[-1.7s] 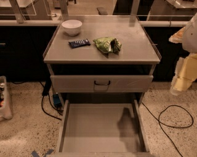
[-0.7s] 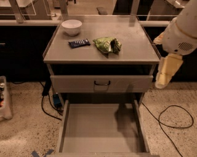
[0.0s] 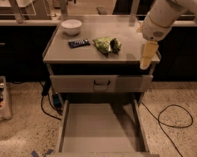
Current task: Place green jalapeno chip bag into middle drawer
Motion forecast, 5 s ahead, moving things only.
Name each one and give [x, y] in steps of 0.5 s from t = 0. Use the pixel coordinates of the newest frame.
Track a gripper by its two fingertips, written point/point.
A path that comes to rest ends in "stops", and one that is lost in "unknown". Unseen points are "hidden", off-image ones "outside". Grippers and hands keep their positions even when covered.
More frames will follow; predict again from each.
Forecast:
robot gripper with yellow fingers: [143, 67]/[137, 31] [143, 68]/[137, 31] [136, 64]/[129, 29] [126, 59]/[117, 25] [115, 58]/[106, 27] [112, 59]/[104, 32] [109, 56]/[103, 39] [106, 52]/[104, 45] [106, 51]/[104, 46] [105, 49]/[103, 44] [104, 41]/[102, 36]

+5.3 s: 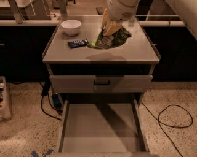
green jalapeno chip bag: [110, 39] [114, 44] [113, 47] [109, 63] [109, 80] [110, 93] [110, 95] [112, 103] [112, 107] [109, 114] [106, 119]
robot gripper with yellow fingers: [105, 35]/[102, 30] [109, 39]/[106, 33] [107, 42]/[105, 36] [104, 58]/[102, 53] [104, 76]/[103, 71] [106, 89]/[104, 84] [106, 91]/[105, 86] [109, 99]/[108, 95] [110, 105]/[109, 100] [107, 112]/[107, 108] [105, 116]/[104, 113]

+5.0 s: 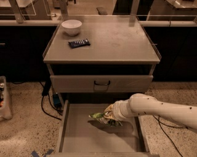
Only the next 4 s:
green jalapeno chip bag: [106, 119] [107, 122] [107, 124] [108, 126] [108, 129] [107, 131] [106, 137] stops
robot gripper with yellow fingers: [105, 116]/[104, 113] [106, 119]/[105, 115] [107, 121]/[106, 118] [108, 124]/[107, 120] [108, 126]/[108, 123] [109, 130]/[109, 119] [110, 141]/[113, 109] [110, 141]/[114, 108] [113, 139]/[117, 105]

